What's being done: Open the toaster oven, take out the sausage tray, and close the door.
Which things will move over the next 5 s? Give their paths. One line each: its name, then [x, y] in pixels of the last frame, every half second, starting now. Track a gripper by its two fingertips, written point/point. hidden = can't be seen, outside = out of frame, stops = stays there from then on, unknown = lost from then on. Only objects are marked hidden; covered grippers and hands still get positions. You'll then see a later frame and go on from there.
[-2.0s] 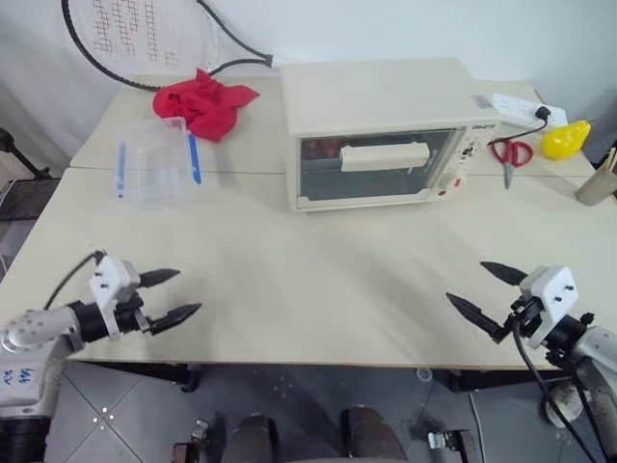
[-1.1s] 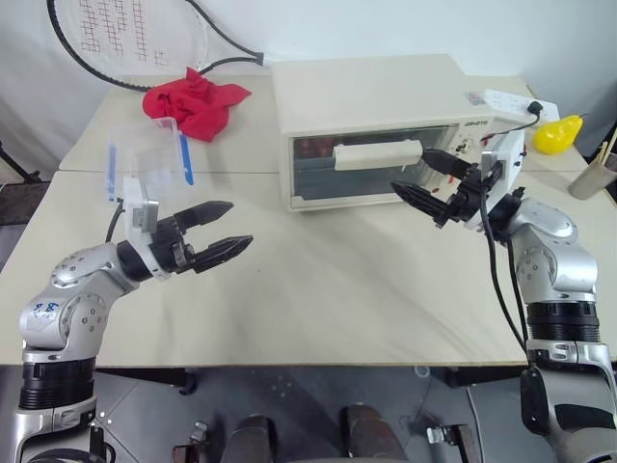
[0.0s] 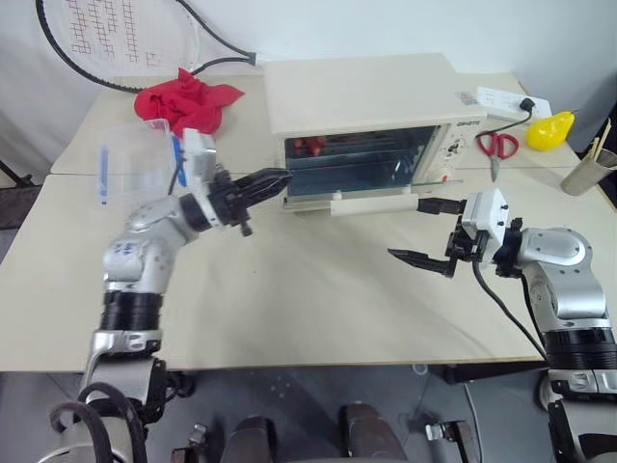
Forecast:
cream toaster oven: [371, 132] [394, 134] [388, 134] [388, 134] [374, 132] [365, 131] [365, 131] [365, 131] [365, 131] [364, 131] [360, 130]
glass oven door with handle: [368, 195] [384, 219] [372, 239] [371, 240] [361, 240] [355, 240] stops
metal baking tray: [352, 139] [371, 140] [366, 140] [366, 140] [355, 139] [347, 139] [347, 139] [347, 139] [347, 139] [346, 138] [342, 140]
red sausage: [298, 136] [318, 136] [312, 136] [313, 136] [301, 136] [292, 136] stops
red sausage: [311, 140] [332, 140] [326, 140] [326, 140] [314, 139] [306, 139] stops
red sausage: [319, 132] [339, 132] [334, 132] [334, 132] [322, 131] [313, 131] stops
left gripper: [290, 172]/[293, 176] [322, 214]/[324, 218] [322, 245]/[324, 249] [279, 220]/[290, 235] [264, 210]/[288, 236] [269, 210]/[294, 239] [271, 209]/[296, 239] [274, 213]/[298, 243] [275, 216]/[298, 246] [276, 209]/[299, 239] [283, 182]/[306, 213]
right gripper: [415, 204]/[388, 251] [452, 248]/[428, 287] [500, 194]/[455, 230] [415, 148]/[388, 185] [378, 135]/[377, 159] [368, 133]/[370, 157] [362, 134]/[365, 157] [359, 144]/[361, 159] [360, 150]/[358, 160] [354, 142]/[352, 152] [350, 148]/[350, 152]

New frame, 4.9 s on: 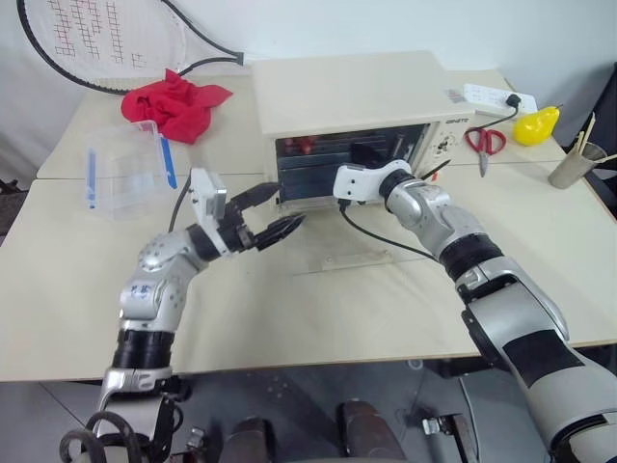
cream toaster oven: [361, 130] [357, 129] [354, 128] [351, 127] [363, 129] [372, 131] [373, 131] [372, 131] [375, 132] [382, 133] [388, 134]
glass oven door with handle: [352, 240] [347, 238] [342, 236] [337, 234] [341, 235] [345, 236] [345, 236] [344, 236] [347, 236] [352, 237] [357, 238]
metal baking tray: [342, 138] [339, 147] [336, 156] [335, 165] [342, 177] [350, 185] [351, 194] [347, 199] [344, 210] [348, 216] [348, 215]
red sausage: [288, 136] [286, 145] [283, 155] [282, 164] [289, 169] [295, 177] [292, 189] [287, 193] [282, 205] [286, 212] [284, 211]
red sausage: [302, 139] [300, 149] [298, 159] [296, 168] [302, 178] [309, 187] [307, 198] [303, 201] [297, 213] [302, 219] [300, 218]
red sausage: [309, 131] [307, 139] [305, 148] [303, 156] [311, 166] [318, 174] [316, 187] [312, 193] [307, 205] [311, 212] [309, 210]
left gripper: [282, 185]/[306, 216] [283, 170]/[306, 199] [285, 154]/[306, 181] [285, 142]/[306, 167] [288, 142]/[308, 166] [283, 143]/[305, 165] [277, 164]/[293, 178] [272, 195]/[276, 199] [277, 200]/[278, 204] [267, 200]/[263, 211] [273, 208]/[268, 219]
right gripper: [350, 145]/[350, 150] [350, 159]/[351, 164] [351, 174]/[351, 178] [351, 187]/[352, 192] [356, 202]/[357, 207] [364, 211]/[365, 216] [364, 221]/[365, 225] [358, 226]/[359, 231] [354, 238]/[356, 243] [358, 245]/[360, 249] [357, 243]/[359, 248]

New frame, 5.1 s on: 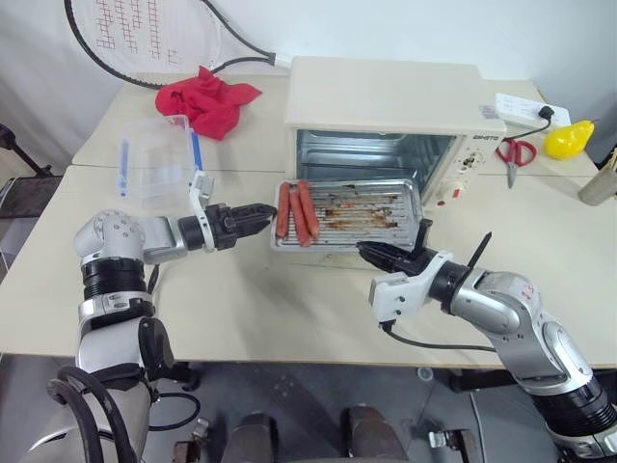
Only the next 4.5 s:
cream toaster oven: [389, 134] [392, 134] [392, 134] [389, 135] [390, 136] [393, 136] [392, 136] [398, 134] [412, 137] [407, 135]
glass oven door with handle: [358, 238] [360, 238] [360, 238] [358, 239] [360, 240] [362, 240] [372, 205] [384, 169] [395, 173] [390, 171]
metal baking tray: [347, 215] [340, 215] [335, 215] [314, 238] [228, 248] [182, 244] [189, 231] [195, 235] [273, 275] [363, 276]
red sausage: [282, 210] [294, 210] [298, 214] [277, 244] [206, 258] [164, 261] [169, 250] [173, 251] [246, 278] [328, 273]
red sausage: [299, 218] [308, 219] [311, 220] [290, 244] [219, 253] [178, 254] [185, 242] [191, 245] [261, 281] [341, 277]
red sausage: [308, 209] [318, 209] [328, 214] [307, 239] [229, 244] [186, 236] [191, 225] [198, 227] [279, 270] [365, 281]
left gripper: [276, 209]/[271, 221] [288, 215]/[287, 223] [291, 207]/[290, 211] [270, 236]/[269, 240] [190, 258]/[192, 262] [156, 265]/[159, 269] [161, 254]/[164, 258] [167, 255]/[170, 258] [233, 275]/[234, 280] [321, 259]/[320, 263]
right gripper: [357, 243]/[359, 248] [351, 244]/[353, 249] [348, 247]/[351, 253] [365, 232]/[355, 268] [465, 245]/[459, 253] [441, 264]/[440, 267] [442, 219]/[440, 223] [440, 164]/[439, 168] [476, 240]/[450, 281] [521, 309]/[487, 351]

